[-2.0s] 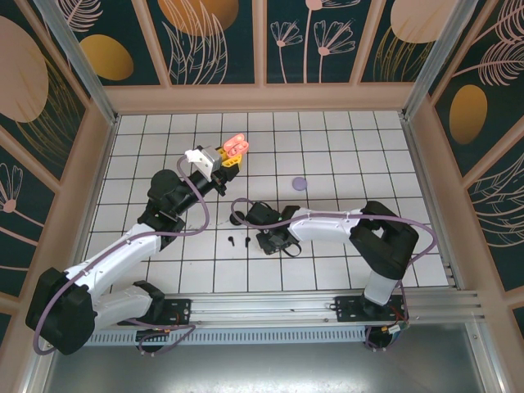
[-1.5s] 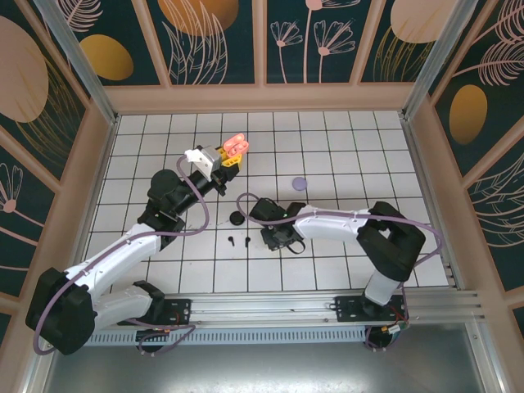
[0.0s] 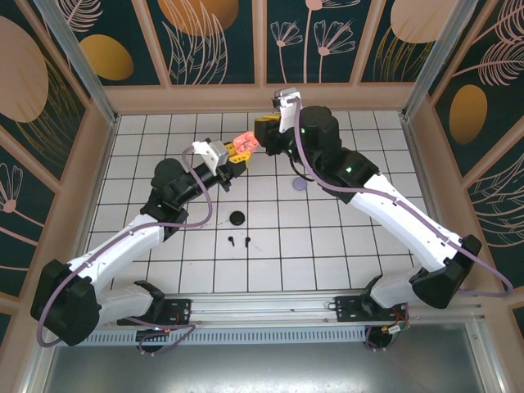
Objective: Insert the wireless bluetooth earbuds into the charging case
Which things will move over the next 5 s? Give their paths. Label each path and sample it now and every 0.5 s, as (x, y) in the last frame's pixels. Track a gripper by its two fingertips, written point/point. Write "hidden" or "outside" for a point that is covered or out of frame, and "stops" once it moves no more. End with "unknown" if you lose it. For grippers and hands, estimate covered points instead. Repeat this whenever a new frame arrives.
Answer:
robot's right gripper: (257, 121)/(264, 119) (251, 131)/(257, 128) (250, 132)/(256, 128) (250, 134)/(256, 131) (248, 140)/(254, 136) (248, 140)/(254, 137) (247, 141)/(258, 135) (248, 140)/(260, 134) (248, 140)/(261, 133) (248, 144)/(261, 136) (249, 145)/(263, 136)

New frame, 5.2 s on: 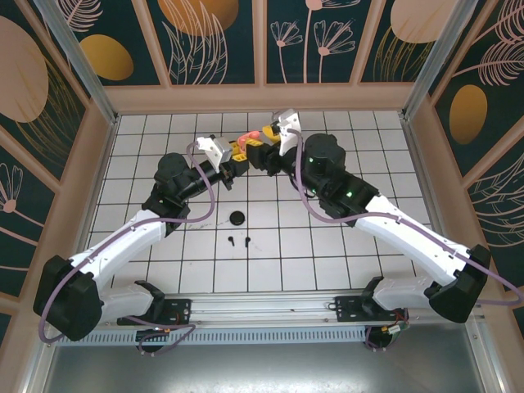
pink charging case: (250, 142) (251, 142) (254, 146) (257, 150) (260, 155) (269, 161) (276, 175) (279, 182) (279, 183) (279, 184) hidden
robot's left gripper: (250, 147)/(253, 152) (250, 146)/(253, 151) (254, 151)/(257, 156) (255, 152)/(258, 157) (258, 154)/(261, 158) (268, 162)/(271, 164) (273, 178)/(276, 178) (276, 183)/(281, 182) (261, 179)/(274, 178) (219, 137)/(243, 138) (182, 143)/(212, 140)
robot's right gripper: (248, 140)/(264, 130) (256, 121)/(273, 113) (256, 95)/(260, 94) (249, 126)/(249, 126) (287, 138)/(287, 138) (309, 169)/(321, 173) (310, 169)/(324, 174) (309, 170)/(324, 175) (308, 169)/(324, 175) (284, 192)/(301, 194) (245, 204)/(266, 198)

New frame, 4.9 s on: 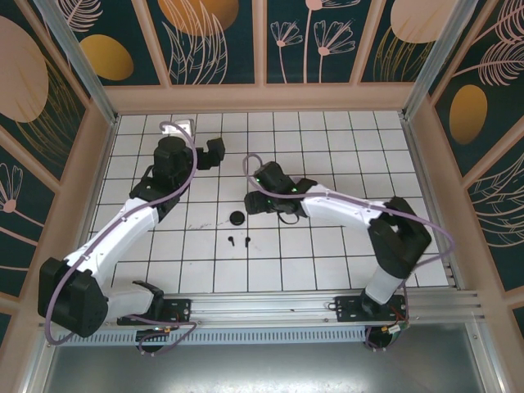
round black charging case: (237, 218) (237, 218) (237, 218) (237, 218) (237, 218) (244, 205) (256, 179) (260, 159) (252, 161) stops
robot's left gripper: (187, 141)/(216, 139) (157, 147)/(185, 137) (142, 148)/(170, 134) (145, 149)/(172, 136) (145, 149)/(173, 136) (152, 146)/(178, 135) (189, 163)/(209, 158) (223, 165)/(233, 167) (237, 166)/(243, 167) (241, 165)/(246, 166) (243, 162)/(247, 162)
robot's right gripper: (251, 204)/(270, 200) (231, 213)/(250, 203) (230, 220)/(248, 210) (229, 220)/(245, 211) (230, 220)/(244, 212) (233, 215)/(245, 209) (261, 168)/(274, 171) (259, 149)/(267, 159) (249, 153)/(256, 164) stops

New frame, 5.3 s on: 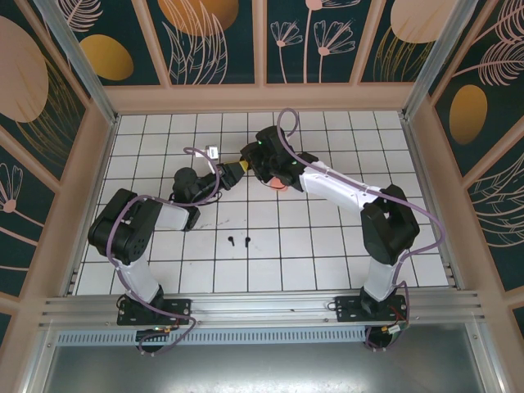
round black charging case: (248, 162) (248, 162) (249, 163) (256, 169) (257, 170) (256, 169) (257, 168) (258, 167) stops
robot's left gripper: (244, 162)/(247, 163) (245, 163)/(247, 163) (246, 164)/(247, 164) (253, 169)/(254, 170) (254, 170)/(255, 172) (253, 169)/(254, 171) stops
robot's right gripper: (245, 154)/(252, 165) (243, 151)/(254, 167) (269, 142)/(283, 156) (268, 171)/(285, 171) (261, 174)/(277, 172) (265, 167)/(280, 166) (271, 170)/(284, 169) (268, 170)/(275, 168) (267, 169)/(273, 168) (266, 167)/(271, 166) (262, 166)/(264, 165)

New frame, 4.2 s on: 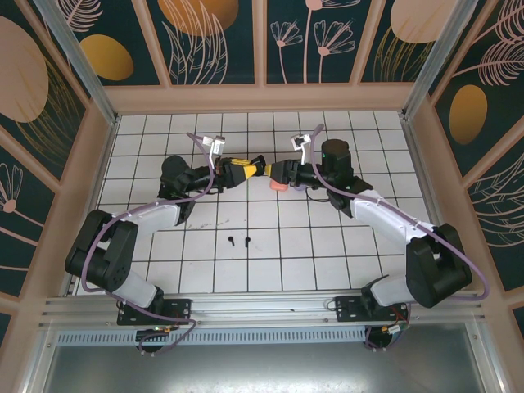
round black charging case: (258, 166) (258, 165) (259, 164) (264, 159) (275, 164) (275, 169) (269, 171) (263, 173) (261, 172) (248, 168) (225, 152)
robot's left gripper: (255, 167)/(255, 168) (255, 168)/(256, 169) (255, 166)/(256, 168) (253, 165)/(258, 171) (254, 150)/(263, 163) (260, 163)/(265, 173) (262, 170)/(264, 178) (262, 173)/(264, 179) (262, 175)/(263, 177) (254, 174)/(255, 177) (228, 146)/(231, 149)
robot's right gripper: (266, 168)/(272, 167) (265, 167)/(270, 166) (263, 166)/(263, 166) (271, 159)/(271, 159) (285, 163)/(285, 163) (284, 169)/(284, 169) (273, 171)/(273, 171) (270, 171)/(270, 171) (269, 169)/(269, 169) (271, 166)/(280, 160) (252, 208)/(265, 201)

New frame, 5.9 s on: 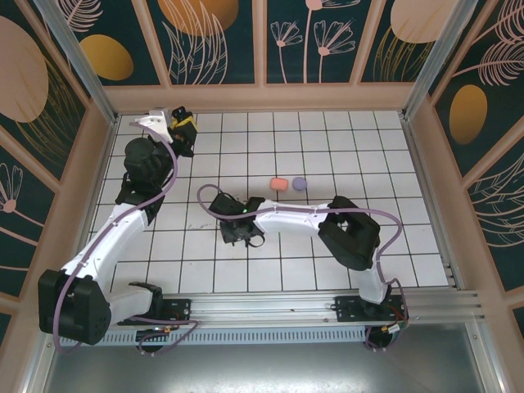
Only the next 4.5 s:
round black charging case: (182, 117) (181, 118) (181, 119) (180, 119) (183, 119) (205, 132) (232, 154) (243, 160) stops
robot's left gripper: (185, 118)/(190, 118) (184, 120)/(189, 120) (183, 120)/(189, 121) (183, 121)/(189, 121) (185, 121)/(190, 121) (203, 128)/(207, 130) (235, 157)/(239, 162) (250, 165)/(254, 171) (250, 161)/(254, 167) (251, 160)/(254, 166)
robot's right gripper: (230, 233)/(243, 229) (226, 238)/(237, 234) (226, 239)/(235, 236) (228, 238)/(233, 237) (231, 230)/(235, 229) (259, 168)/(263, 168) (272, 136)/(276, 136) (261, 139)/(264, 138) (253, 147)/(255, 146) (248, 151)/(250, 150)

